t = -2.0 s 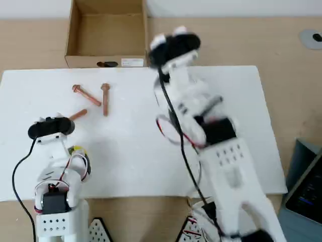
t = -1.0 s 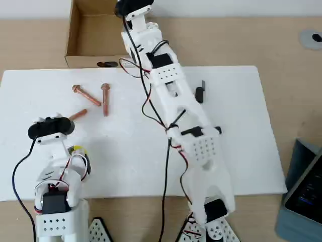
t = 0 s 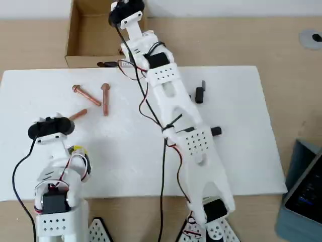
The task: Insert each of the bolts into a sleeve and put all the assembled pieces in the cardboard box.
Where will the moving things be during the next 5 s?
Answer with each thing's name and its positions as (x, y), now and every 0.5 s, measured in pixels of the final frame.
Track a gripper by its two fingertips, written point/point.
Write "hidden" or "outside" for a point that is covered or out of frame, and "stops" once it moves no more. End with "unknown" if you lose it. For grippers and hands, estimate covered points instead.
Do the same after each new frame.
left gripper: (71, 148)/(75, 147) (71, 148)/(75, 147) (71, 148)/(75, 147) (71, 148)/(75, 147) (71, 148)/(75, 147) (71, 148)/(75, 147) (71, 148)/(75, 147) (71, 148)/(75, 147) (72, 148)/(76, 147) (77, 147)/(82, 146) (80, 147)/(84, 146)
right gripper: (128, 56)/(136, 52) (137, 57)/(148, 51) (155, 70)/(164, 61) (173, 85)/(179, 74) (182, 96)/(186, 83) (183, 101)/(186, 88) (183, 103)/(186, 91) (183, 100)/(186, 92) (186, 88)/(189, 79) (193, 80)/(199, 74) (204, 97)/(212, 93)

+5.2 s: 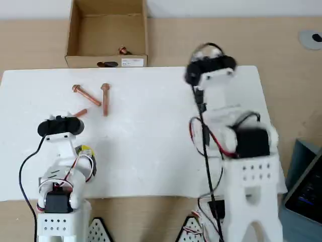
copper bolt: (106, 99) (106, 99) (106, 99) (106, 99) (106, 99) (106, 99) (105, 95) (99, 78) (94, 61) (89, 81) (85, 101)
left gripper: (80, 147)/(84, 146) (73, 129)/(78, 127) (71, 109)/(78, 108) (80, 94)/(88, 93) (90, 93)/(100, 92) (97, 92)/(112, 90) (101, 90)/(108, 89) (95, 72)/(102, 72) (90, 54)/(97, 54) (85, 75)/(92, 74) (80, 95)/(88, 93)
right gripper: (208, 107)/(217, 105) (211, 118)/(220, 117) (213, 125)/(222, 125) (213, 125)/(222, 125) (213, 125)/(222, 125) (214, 126)/(223, 125) (214, 126)/(223, 125) (214, 125)/(223, 125) (213, 125)/(222, 125) (204, 124)/(213, 123) (194, 123)/(203, 121)

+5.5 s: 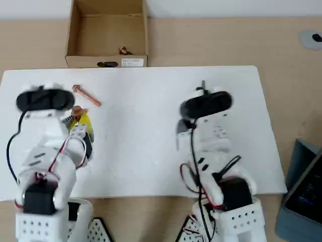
copper bolt: (80, 121) (81, 123) (91, 120) (96, 120) (104, 124) (109, 126) (115, 128) (129, 142) (135, 147) (139, 148) (148, 139)
black sleeve: hidden (135, 128) (131, 126) (134, 131) (129, 142) (130, 142) (130, 143) (132, 143) hidden hidden (137, 141)
left gripper: (74, 116)/(83, 113) (71, 119)/(79, 114) (80, 117)/(88, 110) (84, 118)/(93, 110) (90, 118)/(99, 111) (97, 120)/(106, 114) (103, 123)/(112, 116) (116, 136)/(125, 131) (116, 139)/(136, 138) (100, 133)/(115, 133) (77, 131)/(83, 131)
right gripper: (185, 123)/(194, 119) (146, 129)/(155, 125) (127, 131)/(137, 126) (129, 135)/(140, 129) (125, 146)/(134, 137) (126, 147)/(135, 138) (126, 148)/(135, 138) (127, 147)/(136, 138) (127, 148)/(136, 138) (130, 146)/(139, 137) (140, 139)/(149, 130)

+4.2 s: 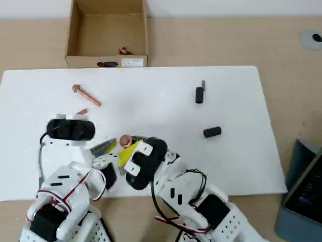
copper bolt: (137, 150) (140, 146) (156, 132) hidden hidden hidden hidden hidden (137, 46) stops
black sleeve: hidden (137, 141) hidden hidden hidden hidden hidden hidden (137, 50) stops
left gripper: (116, 141)/(140, 141) (89, 127)/(99, 127) (70, 138)/(76, 137) (67, 144)/(72, 143) (72, 144)/(77, 143) stops
right gripper: (127, 148)/(136, 139) (131, 145)/(141, 136) (148, 133)/(157, 125) (146, 102)/(155, 96) (131, 61)/(139, 57) (124, 52)/(131, 48) (130, 51)/(139, 47) (134, 51)/(145, 45) (142, 52)/(154, 47) (154, 55)/(166, 50) (170, 59)/(183, 55)

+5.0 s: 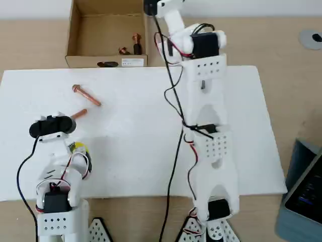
black sleeve: hidden hidden (200, 95) (200, 95) (199, 95) (198, 92) (199, 82) hidden hidden hidden hidden
left gripper: (73, 144)/(78, 143) (73, 144)/(78, 143) (73, 144)/(78, 143) (73, 144)/(78, 143) (73, 144)/(78, 143) (73, 144)/(78, 143) (73, 144)/(78, 143) (73, 145)/(78, 144) (69, 142)/(74, 141) (63, 125)/(69, 121) (65, 107)/(73, 101)
right gripper: (170, 59)/(183, 55) (188, 74)/(201, 72) (198, 86)/(211, 85) (195, 93)/(208, 92) (193, 95)/(205, 94) (194, 92)/(202, 92) (196, 82)/(205, 82) (205, 89)/(214, 88) (212, 112)/(221, 110) (216, 129)/(226, 129) (224, 134)/(233, 134)

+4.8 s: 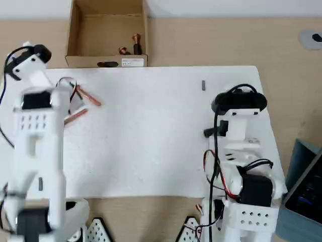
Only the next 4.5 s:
copper bolt: (87, 95) (87, 95) (87, 95) (87, 95) (84, 99) (83, 88) (94, 101) (99, 111) (100, 120) (98, 113)
black sleeve: hidden hidden hidden hidden hidden hidden hidden hidden (176, 126) (148, 136)
left gripper: (62, 110)/(69, 104) (70, 103)/(79, 95) (75, 98)/(84, 89) (78, 97)/(85, 90) (77, 99)/(84, 94) (77, 86)/(83, 81) (88, 95)/(95, 91) (93, 105)/(102, 102) (92, 114)/(101, 109) (88, 110)/(97, 104)
right gripper: (222, 134)/(232, 134) (226, 134)/(235, 135) (228, 135)/(237, 135) (227, 135)/(237, 135) (227, 135)/(236, 135) (228, 135)/(237, 136) (224, 133)/(234, 132) (209, 132)/(219, 130) (178, 131)/(188, 126) (144, 141)/(153, 134)

